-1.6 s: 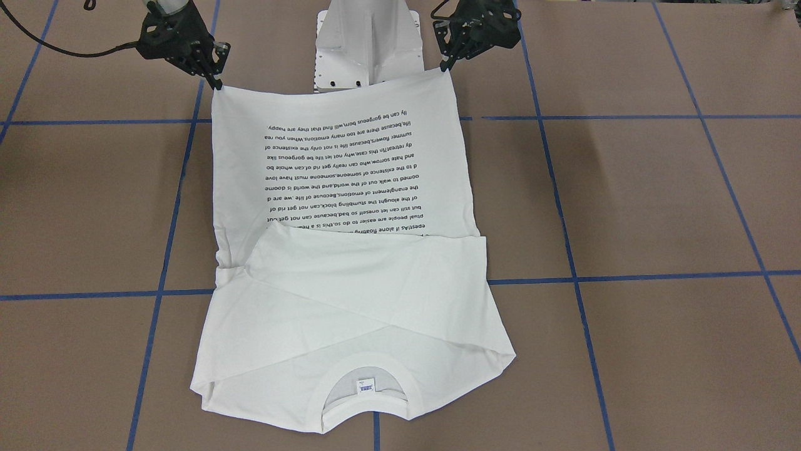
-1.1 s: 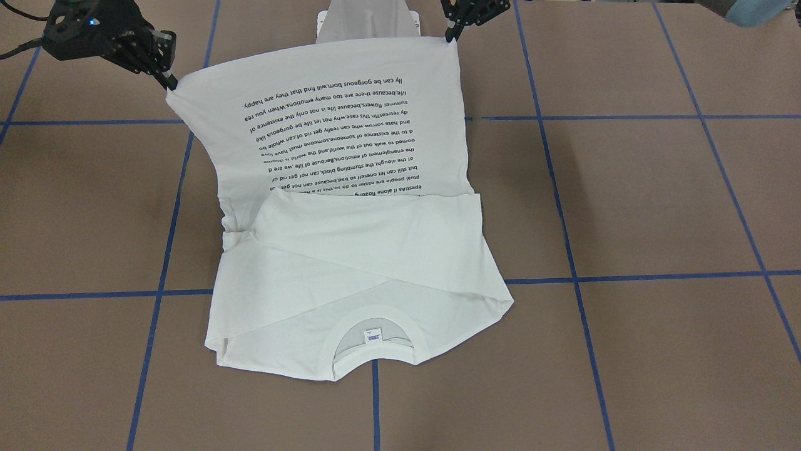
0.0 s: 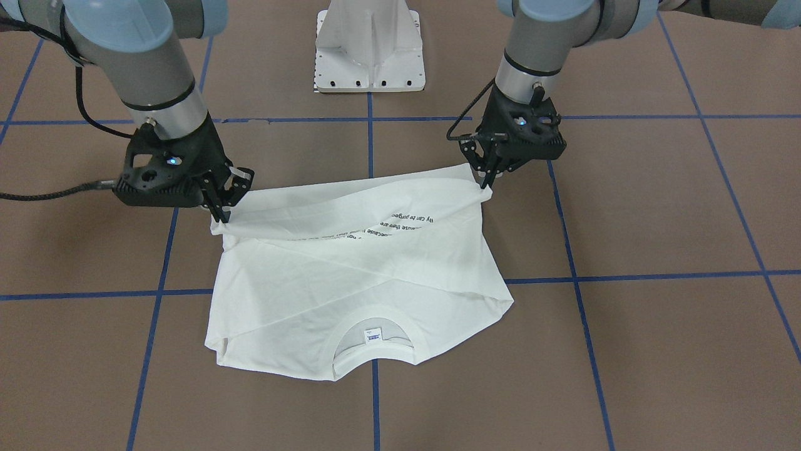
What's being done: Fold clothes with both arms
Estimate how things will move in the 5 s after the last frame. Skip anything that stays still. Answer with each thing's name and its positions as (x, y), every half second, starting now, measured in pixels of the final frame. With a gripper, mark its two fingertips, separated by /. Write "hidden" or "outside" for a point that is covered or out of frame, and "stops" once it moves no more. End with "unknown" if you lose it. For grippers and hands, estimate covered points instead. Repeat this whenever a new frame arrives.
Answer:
white T-shirt: (354, 271) (356, 275) (359, 280) (360, 284) (360, 286) (360, 287) (360, 287) (360, 287) (360, 287) (370, 289) (412, 298)
robot's left gripper: (488, 199)/(487, 199) (502, 259)/(501, 259) (519, 290)/(518, 290) (522, 293)/(519, 293) (531, 269)/(496, 265) (508, 211)/(467, 205) (493, 199)/(458, 194) (481, 199)/(461, 196) (476, 199)/(463, 197) (471, 195)/(470, 195) (528, 204)/(528, 204)
robot's right gripper: (231, 231)/(229, 231) (232, 309)/(231, 309) (214, 332)/(212, 332) (209, 339)/(205, 339) (228, 337)/(187, 338) (237, 333)/(181, 336) (242, 330)/(186, 334) (245, 328)/(189, 332) (245, 328)/(189, 332) (245, 328)/(189, 332) (251, 325)/(196, 329)

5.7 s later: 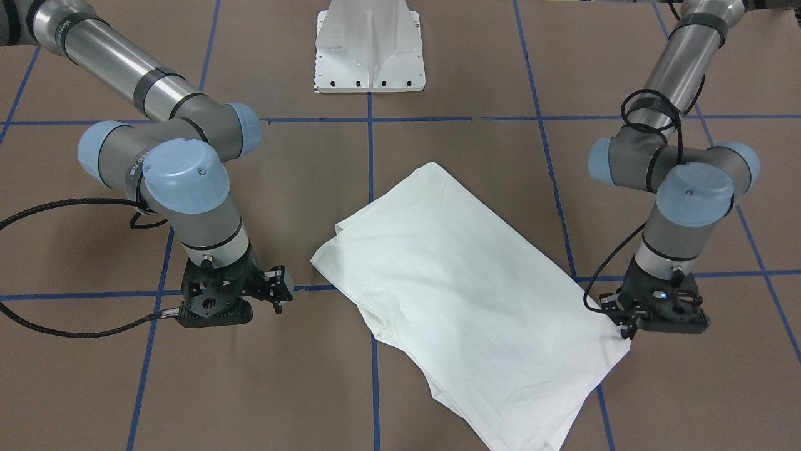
white T-shirt: (473, 312) (479, 317) (483, 321) (483, 321) (483, 321) (483, 321) (481, 319) (478, 317) (475, 314) (447, 302) (411, 288)
robot's left gripper: (625, 333)/(625, 333) (635, 392)/(632, 392) (659, 372)/(610, 366) (661, 364)/(607, 357) stops
robot's right gripper: (277, 311)/(223, 315) (292, 304)/(238, 307) (361, 315)/(309, 316) (402, 329)/(354, 332) (406, 325)/(365, 329) (403, 326)/(366, 329) (391, 327)/(382, 328) (392, 321)/(390, 321) (375, 281)/(372, 281) (330, 241)/(327, 242) (302, 222)/(300, 222)

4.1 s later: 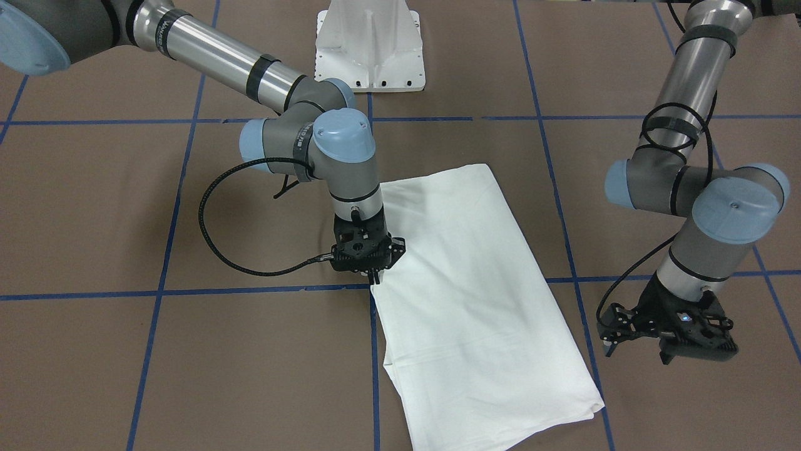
white T-shirt: (474, 313) (439, 299) (404, 285) (378, 274) stops
robot's left gripper: (661, 360)/(608, 352) (660, 360)/(607, 352) (654, 358)/(601, 349) (605, 305)/(558, 294) (517, 215)/(479, 205) (473, 178)/(439, 171) (461, 168)/(431, 163) (455, 162)/(427, 157) (449, 160)/(428, 156) (436, 157)/(436, 157) (436, 156)/(435, 156)
robot's right gripper: (367, 273)/(365, 273) (321, 234)/(318, 235) (304, 220)/(298, 221) (308, 217)/(272, 222) (289, 185)/(244, 192) (289, 171)/(246, 178) (291, 170)/(247, 177) (292, 170)/(248, 177) (292, 169)/(249, 176) (300, 165)/(259, 166) (311, 155)/(279, 141)

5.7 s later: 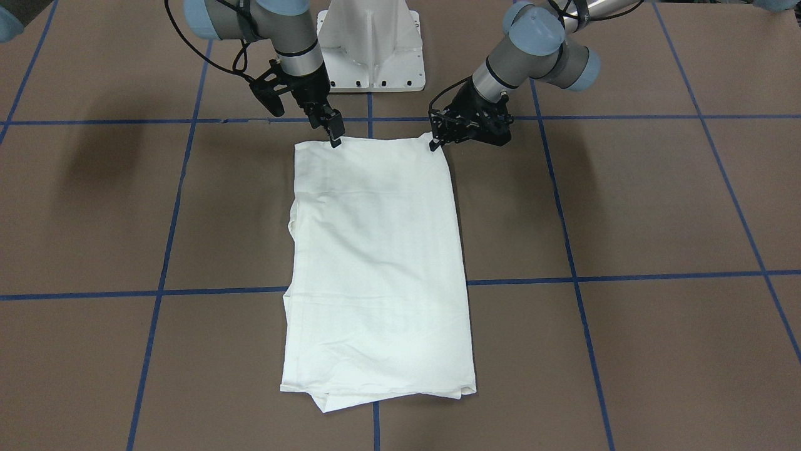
white T-shirt: (378, 274) (378, 274) (378, 274) (378, 274) (377, 268) (377, 262) (377, 250) (378, 232) (379, 214) (383, 227) (388, 248)
robot's left gripper: (432, 150)/(431, 150) (432, 150)/(432, 150) (432, 150)/(431, 150) (432, 149)/(431, 149) (433, 149)/(432, 149) (432, 148)/(432, 147) (436, 107)/(435, 106) (431, 74)/(431, 74) (438, 125)/(437, 125) (452, 193)/(451, 193) (465, 259)/(464, 259)
robot's right gripper: (335, 146)/(316, 128) (341, 150)/(324, 132) (339, 152)/(324, 134) (343, 158)/(328, 140) (342, 154)/(335, 145) (339, 145)/(338, 144) (333, 98)/(332, 97) (326, 73)/(325, 72) (317, 115)/(316, 114) (331, 186)/(330, 186) (343, 245)/(341, 244)

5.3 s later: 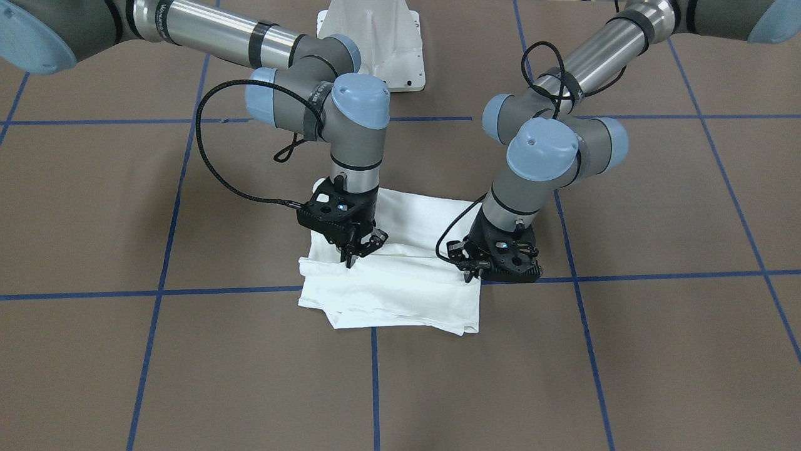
robot's left gripper: (470, 279)/(467, 279) (496, 280)/(461, 275) (505, 275)/(460, 268) (505, 304)/(460, 301) (544, 338)/(495, 339) (586, 342)/(534, 335) stops
robot's right gripper: (348, 265)/(346, 264) (371, 271)/(336, 258) (374, 271)/(329, 255) (373, 271)/(329, 255) (371, 274)/(327, 259) (372, 297)/(332, 280) (366, 317)/(333, 300) (359, 315)/(331, 302) (342, 304)/(342, 303) (325, 309)/(324, 308) (313, 320)/(307, 317)

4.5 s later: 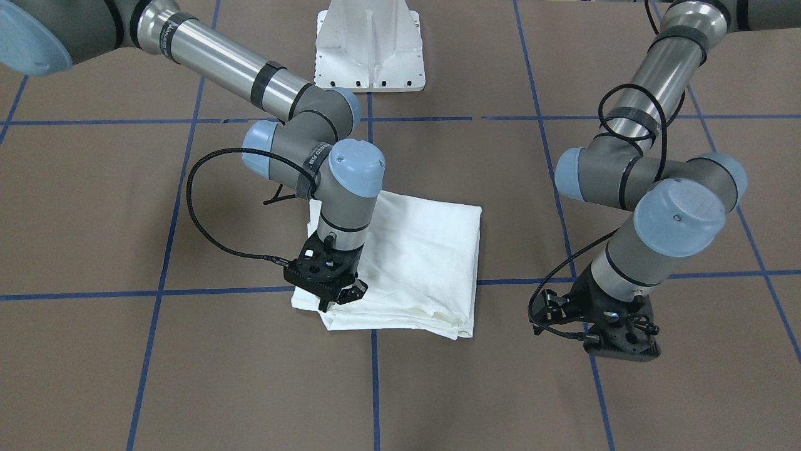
robot's left gripper: (588, 337)/(537, 330) (587, 336)/(536, 329) (593, 324)/(542, 315) (636, 306)/(582, 293) (761, 288)/(700, 269) outside outside outside outside stops
robot's right gripper: (324, 309)/(324, 309) (313, 320)/(306, 317) (322, 325)/(281, 314) (276, 315)/(221, 310) (162, 287)/(98, 292) (30, 253)/outside outside outside outside outside outside

